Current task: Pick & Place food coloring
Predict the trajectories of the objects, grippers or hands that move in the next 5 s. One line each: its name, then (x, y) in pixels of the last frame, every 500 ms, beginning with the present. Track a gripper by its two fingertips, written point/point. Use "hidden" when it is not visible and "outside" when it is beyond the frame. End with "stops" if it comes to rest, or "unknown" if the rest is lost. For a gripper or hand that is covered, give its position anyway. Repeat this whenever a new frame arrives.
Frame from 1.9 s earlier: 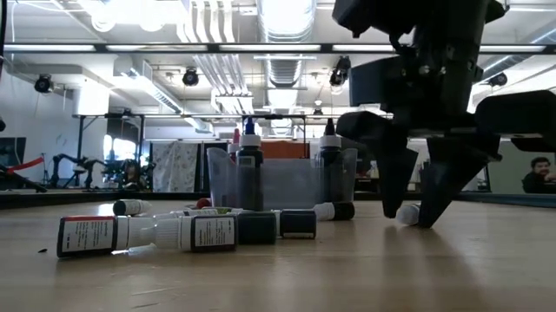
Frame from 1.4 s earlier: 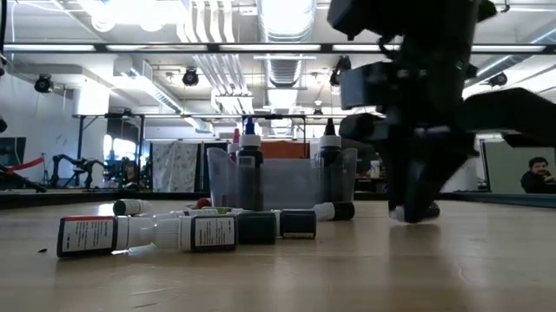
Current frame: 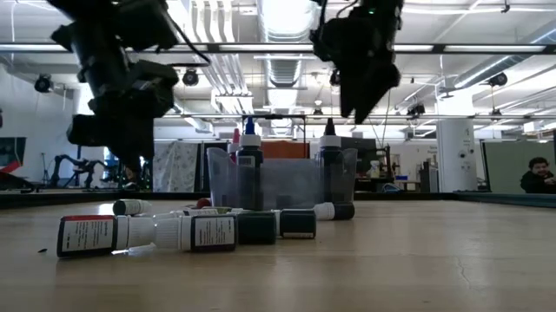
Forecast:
small white-labelled bottle: (132, 207) (132, 207) (126, 208) (83, 208) (83, 208) (85, 208) (84, 208) (84, 208) (173, 151) (273, 153) hidden
robot's left gripper: (140, 169)/(150, 162) (135, 205)/(147, 203) (130, 217)/(139, 216) (143, 207)/(143, 207) (112, 182)/(115, 183) (101, 187)/(120, 188) (91, 213)/(113, 213) (95, 217)/(105, 217) (184, 150)/(188, 149) (280, 114)/(288, 109) (193, 112)/(205, 110)
robot's right gripper: (346, 117)/(359, 123) (373, 148)/(391, 151) (382, 151)/(399, 154) (377, 150)/(395, 153) (376, 149)/(394, 152) (374, 149)/(390, 151) (374, 149)/(390, 151) (373, 141)/(388, 144) (368, 74)/(383, 81) (369, 78)/(383, 84) (372, 81)/(386, 86)

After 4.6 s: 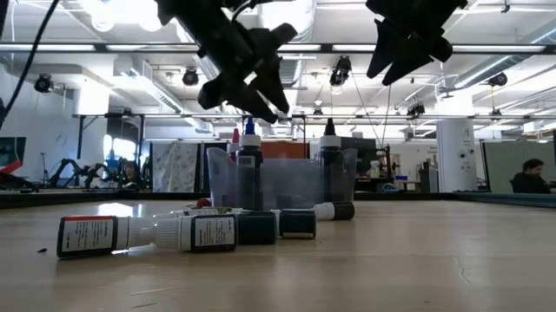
small red bottle: (205, 205) (205, 205) (206, 205) (206, 205) (206, 205) (206, 205) (206, 205) (233, 159) (261, 114) (287, 153) (293, 201)
translucent plastic bin: (282, 182) (288, 182) (294, 183) stops
large blue-tipped bottle: (250, 166) (255, 167) (260, 167) stops
large pink-tipped bottle: (236, 169) (241, 169) (245, 170) stops
large black-tipped bottle: (330, 167) (334, 168) (339, 168) stops
robot's left gripper: (275, 118)/(287, 111) (180, 127)/(191, 128) (201, 162)/(213, 159) (201, 169)/(212, 167) (201, 182)/(209, 181) (202, 194)/(214, 195) (195, 209)/(208, 213) (197, 206)/(199, 208) (241, 63)/(244, 59) (282, 114)/(290, 107) (203, 67)/(208, 57)
robot's right gripper: (369, 78)/(384, 84) (373, 82)/(387, 87) (377, 89)/(391, 94) (378, 89)/(391, 94) (383, 100)/(398, 104) (384, 101)/(398, 104) (387, 104)/(400, 106) (388, 104)/(401, 107) (385, 99)/(399, 102) (389, 98)/(400, 103) (369, 119)/(358, 129)

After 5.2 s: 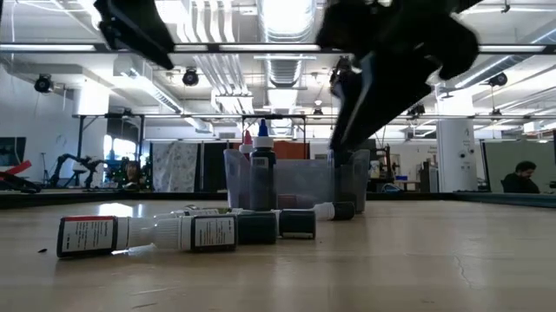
small red-labelled bottle: (331, 211) (342, 211) (350, 211) (354, 211) (355, 211) (350, 187) (322, 131) (310, 183) (311, 203) stops
robot's left gripper: (171, 65)/(175, 53) (135, 82)/(134, 72) (126, 88)/(124, 77) (132, 89)/(131, 80) (131, 89)/(132, 78) (133, 87)/(137, 75) (134, 87)/(138, 76) (134, 95)/(136, 84) (144, 127)/(98, 124) (202, 187)/(150, 205) (214, 222)/(180, 232)
robot's right gripper: (342, 149)/(330, 151) (321, 224)/(313, 211) (335, 190)/(330, 183) (375, 196)/(376, 192) (360, 223)/(357, 216) (368, 227)/(366, 224) (320, 89)/(321, 90) (315, 106)/(329, 120) (385, 53)/(392, 84) (418, 34)/(419, 70) (438, 38)/(432, 70)

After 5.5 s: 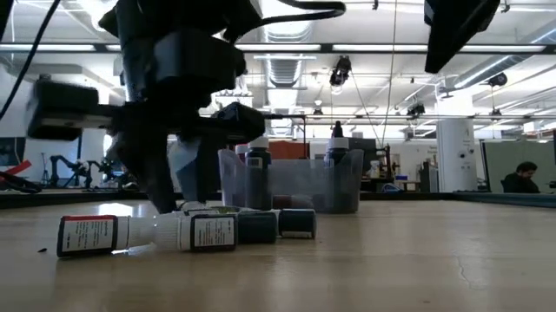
small white-labelled bottle: (190, 211) (281, 57) hidden hidden hidden hidden hidden hidden hidden hidden hidden
small navy bottle: (281, 224) (281, 224) (281, 224) (281, 224) (281, 224) (281, 224) (285, 223) (290, 221) (298, 202) (302, 116) (295, 198)
small lime-labelled bottle: (238, 216) (253, 216) (253, 216) (253, 216) (253, 216) (254, 216) (255, 216) (258, 215) (262, 215) stops
small dark green bottle: (238, 228) (238, 228) (238, 228) (238, 228) (238, 228) (231, 227) (226, 227) stops
robot's left gripper: (193, 221)/(180, 224) (281, 68)/(281, 68) (277, 101)/(280, 100) (174, 77)/(157, 66) (95, 148)/(67, 136) (80, 174)/(51, 168) (80, 174)/(50, 169) (80, 174)/(50, 169) (86, 173)/(58, 169) (89, 175)/(63, 172) (132, 162)/(117, 156)
robot's right gripper: (437, 50)/(433, 70) (438, 32)/(448, 49) (430, 31)/(442, 50) (377, 65)/(370, 82) (320, 149)/(313, 165) (290, 216)/(298, 217) (271, 239)/(283, 237) (264, 236)/(277, 235) (304, 233)/(307, 232) (297, 96)/(305, 98) (289, 94)/(306, 102)

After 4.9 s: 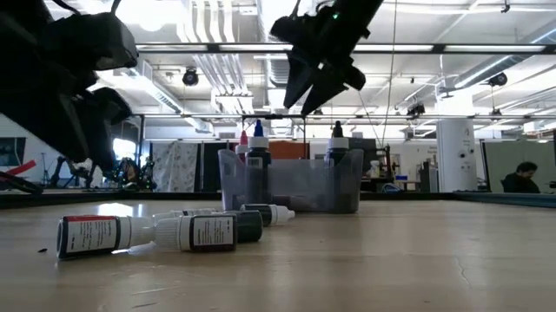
small lime-labelled bottle: (267, 215) (263, 214) (259, 214) (255, 213) (244, 211) (291, 128) (312, 82) (298, 129) (291, 194) stops
robot's left gripper: (111, 167)/(90, 162) (222, 164)/(224, 151) (272, 206)/(282, 204) (262, 227)/(271, 234) (254, 219)/(255, 222) (296, 122)/(297, 122) (330, 78)/(331, 78) (287, 91)/(289, 89) (249, 61)/(247, 48) (128, 123)/(105, 103) (75, 159)/(43, 136)
robot's right gripper: (287, 105)/(303, 112) (352, 115)/(366, 121) (409, 122)/(425, 128) (424, 126)/(441, 133) (420, 129)/(440, 136) (402, 115)/(421, 122) (411, 94)/(429, 100) (412, 87)/(430, 98) (374, 69)/(389, 94) (305, 103)/(311, 125) (220, 138)/(223, 148)

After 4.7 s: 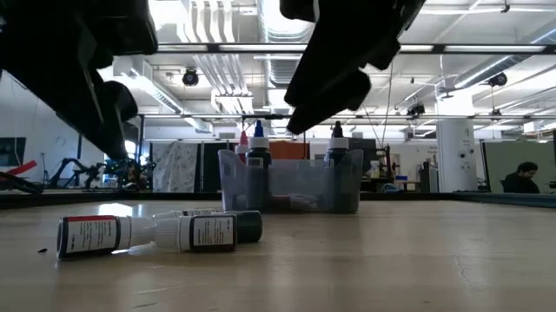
small white-labelled bottle: (186, 221) (186, 221) (186, 221) (188, 221) (208, 205) (250, 164) (293, 123) (292, 178) (291, 199) stops
small dark green bottle: (225, 226) (225, 226) (225, 226) (235, 225) (238, 225) (242, 225) stops
robot's left gripper: (118, 156)/(98, 136) (59, 145)/(36, 115) (76, 140)/(65, 112) (79, 146)/(68, 124) (79, 147)/(69, 127) (84, 148)/(77, 129) (95, 147)/(89, 129) (101, 144)/(76, 118) (130, 200)/(116, 191) (131, 245)/(125, 248) (141, 253)/(141, 259)
robot's right gripper: (287, 108)/(290, 133) (178, 144)/(185, 149) (159, 205)/(169, 197) (168, 237)/(175, 223) (172, 231)/(176, 226) (197, 113)/(204, 116) (283, 123)/(291, 126) (305, 76)/(311, 90) (369, 104)/(377, 112) (387, 116)/(395, 122) (390, 120)/(398, 125)

